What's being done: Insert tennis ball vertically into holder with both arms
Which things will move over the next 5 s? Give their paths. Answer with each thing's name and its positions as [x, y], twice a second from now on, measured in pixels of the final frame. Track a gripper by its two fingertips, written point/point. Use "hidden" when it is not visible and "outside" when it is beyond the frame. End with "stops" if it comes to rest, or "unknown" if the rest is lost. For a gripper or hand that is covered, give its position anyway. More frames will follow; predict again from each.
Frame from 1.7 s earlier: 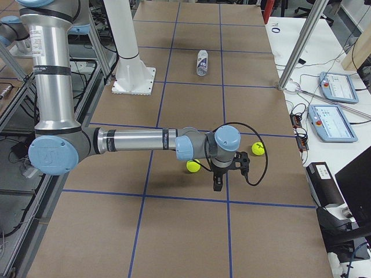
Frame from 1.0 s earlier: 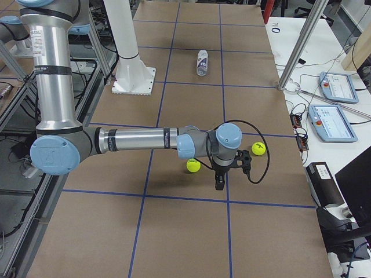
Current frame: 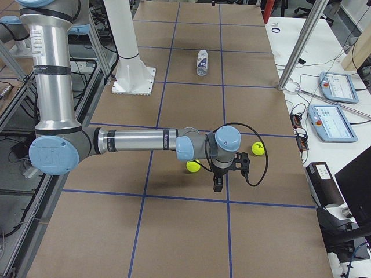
robot's left gripper: [216, 4]/[213, 7] [222, 14]/[216, 16] [219, 31]/[210, 33] [218, 46]/[206, 47] [217, 52]/[205, 54] [214, 60]/[201, 61] [210, 65]/[198, 65] [209, 66]/[196, 67] [208, 68]/[196, 68] stops

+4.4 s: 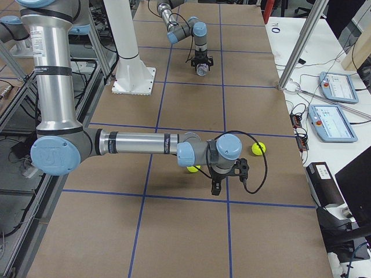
clear tennis ball can: [202, 63] [202, 63] [202, 63] [202, 63] [202, 63] [202, 63] [202, 63] [203, 63] [207, 64] [211, 66] [211, 68]
robot's left gripper: [209, 70]/[196, 70] [208, 70]/[196, 70] [208, 70]/[196, 71] [208, 71]/[196, 71] [207, 71]/[196, 71] [207, 71]/[195, 71] [207, 72]/[196, 72] [208, 72]/[198, 73] [214, 69]/[203, 72] [220, 62]/[209, 65] [221, 61]/[210, 64]
robot's right gripper: [214, 171]/[214, 190] [214, 171]/[214, 190] [214, 171]/[214, 190] [214, 171]/[214, 190] [214, 172]/[213, 191] [214, 172]/[213, 191] [214, 172]/[213, 191] [214, 171]/[213, 190] [215, 169]/[215, 188] [216, 161]/[217, 179] [212, 146]/[215, 163]

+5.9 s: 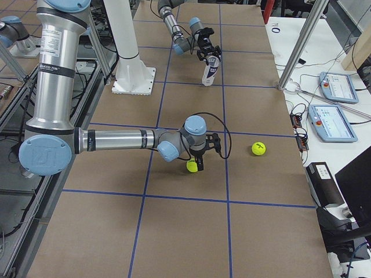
yellow tennis ball: [193, 166] [193, 166] [193, 166] [196, 160] [203, 146] [210, 127] [217, 100] [214, 82] [211, 64] [209, 53] [206, 54]
robot's left gripper: [219, 62]/[209, 65] [220, 62]/[209, 65] [220, 62]/[209, 65] [219, 62]/[209, 65] [217, 60]/[206, 63] [213, 60]/[202, 62] stops
robot's right gripper: [197, 152]/[200, 168] [194, 156]/[197, 171] [193, 157]/[196, 173] [193, 160]/[196, 170] [200, 150]/[201, 160] [212, 124]/[212, 134] [218, 95]/[217, 105] [216, 70]/[214, 80] [213, 55]/[211, 64] [210, 49]/[208, 58] [208, 50]/[205, 59]

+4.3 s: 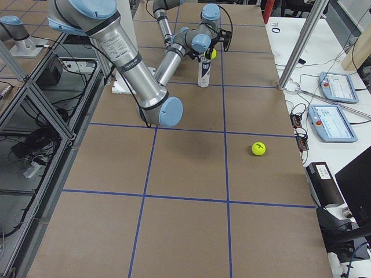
yellow tennis ball: [210, 53] [207, 53] [206, 54] [205, 61] [205, 71] [204, 80] stops
robot's right gripper: [212, 50]/[209, 59] [208, 50]/[206, 58] [207, 50]/[204, 59] [207, 51]/[204, 60] [207, 50]/[204, 61] [207, 49]/[204, 61] [207, 50]/[204, 61] [217, 62]/[212, 73] [227, 77]/[223, 88] [236, 97]/[234, 108] [242, 114]/[241, 125]

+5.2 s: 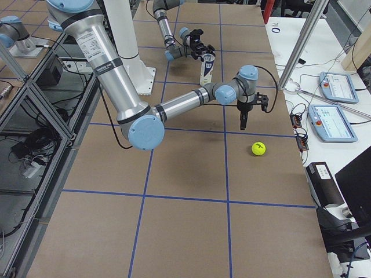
yellow tennis ball: [259, 149] [259, 149] [259, 149] [257, 135] [255, 122] [246, 103] [228, 76] [212, 53] stops
robot's right gripper: [244, 123]/[244, 134] [253, 141]/[253, 152] [255, 143]/[255, 154] [255, 145]/[255, 154] [257, 135]/[257, 143] [237, 93]/[236, 101] [211, 60]/[208, 67] [209, 47]/[205, 55] stops

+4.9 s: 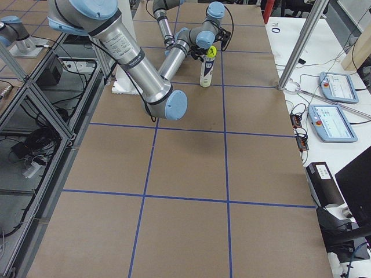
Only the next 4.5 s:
yellow tennis ball: [210, 52] [209, 61] [207, 70] [206, 73] hidden hidden hidden hidden [206, 73] [206, 73]
robot's left gripper: [214, 56]/[204, 61] [214, 56]/[204, 61] [214, 56]/[204, 61] [214, 55]/[203, 60] [214, 49]/[202, 53] [220, 36]/[210, 41] [228, 26]/[222, 30] [233, 19]/[230, 24] [236, 12]/[235, 17] [232, 7]/[232, 11]
robot's right gripper: [208, 46]/[205, 54] [208, 47]/[204, 55] [207, 45]/[202, 56] [210, 44]/[204, 56] [215, 48]/[209, 60] [221, 56]/[215, 69] [227, 74]/[222, 87] [233, 97]/[230, 111] [240, 119]/[240, 133] [239, 140]/[240, 156]

